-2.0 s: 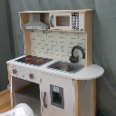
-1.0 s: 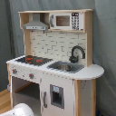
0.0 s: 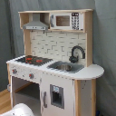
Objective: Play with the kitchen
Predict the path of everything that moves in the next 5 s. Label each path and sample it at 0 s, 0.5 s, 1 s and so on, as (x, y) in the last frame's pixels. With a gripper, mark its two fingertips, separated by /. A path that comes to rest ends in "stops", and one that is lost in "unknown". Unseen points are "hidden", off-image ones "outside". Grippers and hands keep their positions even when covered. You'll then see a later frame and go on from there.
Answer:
white oven door with window and grey handle: (12, 101) (12, 101) (12, 101) (13, 101) (15, 101) (18, 100) (21, 100) (24, 99) (25, 99) (25, 99) (26, 98)
gripper: outside outside/(1, 89) (1, 81)/(4, 91) (8, 86)/(11, 96) (13, 91)/(15, 101) (19, 91)/(21, 101) (23, 90)/(25, 100) (26, 88)/(27, 99) (27, 85)/(29, 96) (29, 85)/(31, 95) (26, 83)/(29, 93)

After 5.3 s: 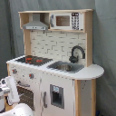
gripper: (21, 83)/(24, 93) (14, 77)/(18, 86) (6, 73)/(11, 82) (3, 74)/(10, 80) (4, 73)/(10, 79) (5, 74)/(12, 78) (6, 73)/(13, 76) (6, 72)/(13, 74) (8, 74)/(15, 75) (10, 72)/(17, 73) (12, 74)/(20, 75)

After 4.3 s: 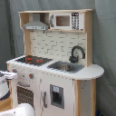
gripper: (9, 72)/(16, 73) (11, 73)/(19, 74) (16, 74)/(23, 75) (23, 74)/(31, 76) (27, 75)/(35, 77) (26, 76)/(34, 77) (26, 75)/(35, 76) (28, 75)/(33, 76) (31, 76)/(31, 76) stops

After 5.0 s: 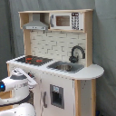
gripper: (31, 76)/(31, 76) (31, 76)/(31, 76) (31, 76)/(31, 76) (31, 76)/(31, 76) (31, 76)/(31, 76) (26, 71)/(31, 81) (20, 72)/(25, 82) (17, 73)/(22, 82) (13, 73)/(19, 82) (12, 70)/(18, 79) (8, 66)/(15, 75)

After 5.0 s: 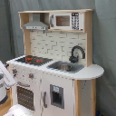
gripper: (8, 66)/(15, 75) (7, 59)/(15, 68) (6, 55)/(13, 63) (6, 53)/(13, 61) (8, 49)/(14, 57) (11, 44)/(16, 53) (12, 37)/(16, 48) (18, 36)/(21, 47) (24, 36)/(26, 47) (26, 37)/(26, 48) (29, 39)/(27, 50)

